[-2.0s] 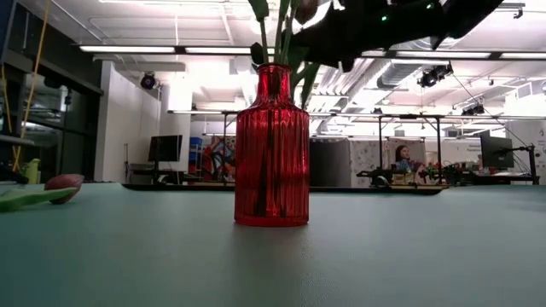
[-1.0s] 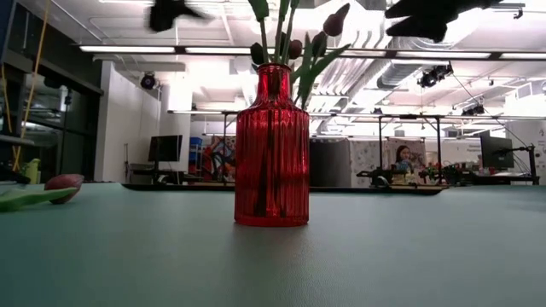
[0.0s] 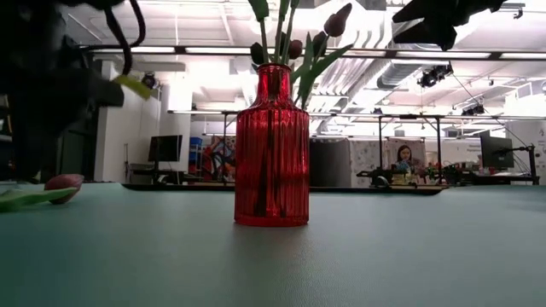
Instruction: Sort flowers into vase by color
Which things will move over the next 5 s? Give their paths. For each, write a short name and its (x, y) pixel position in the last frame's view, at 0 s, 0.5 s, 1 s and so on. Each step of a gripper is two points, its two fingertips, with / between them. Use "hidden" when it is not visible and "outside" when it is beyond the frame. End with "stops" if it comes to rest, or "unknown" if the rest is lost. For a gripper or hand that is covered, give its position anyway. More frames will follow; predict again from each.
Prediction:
red tulip with green stem: (34, 194) (37, 194) (107, 141) (193, 74) (264, 24) (270, 42) (270, 56) (259, 66) (248, 76) stops
robot's left gripper: outside/(22, 177) outside/(21, 214) (90, 127)/(90, 127) outside (268, 19)/(268, 19) (277, 34)/(278, 34) (267, 30)/(276, 20) (235, 20)/(246, 1) outside outside (190, 10)/outside
robot's right gripper: (394, 22)/(394, 41) (397, 30)/(398, 48) (401, 27)/(399, 48) (395, 13)/(394, 36) (395, 13)/(394, 36) (395, 13)/(394, 36) (395, 10)/(393, 34) (393, 5)/(392, 30) (395, 4)/(394, 29) outside/(426, 30) outside/(444, 34)

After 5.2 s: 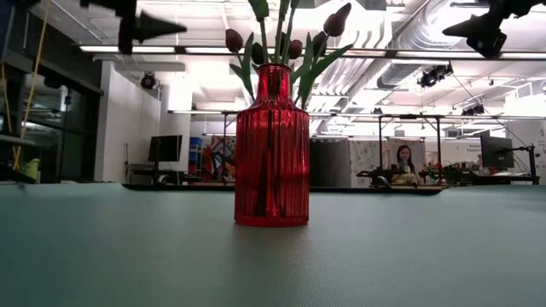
robot's left gripper: (188, 27)/outside (164, 67)/(165, 52) (165, 70)/(165, 70) (164, 81)/(165, 80) stops
robot's right gripper: outside/(444, 35) (451, 8)/(447, 43) (456, 17)/(453, 42) outside outside outside (459, 27)/(459, 27) (431, 85)/(431, 85) stops

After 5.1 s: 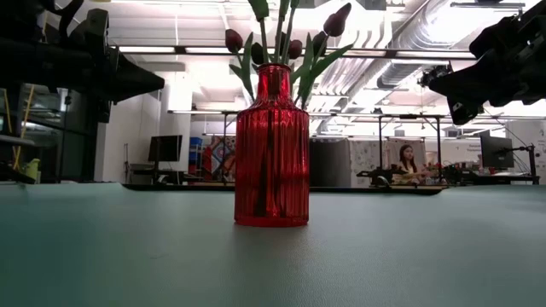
robot's left gripper: (164, 84)/(165, 83) (155, 79)/(155, 77) (136, 49)/(136, 48) (139, 63)/(139, 62) (141, 73)/(141, 72) stops

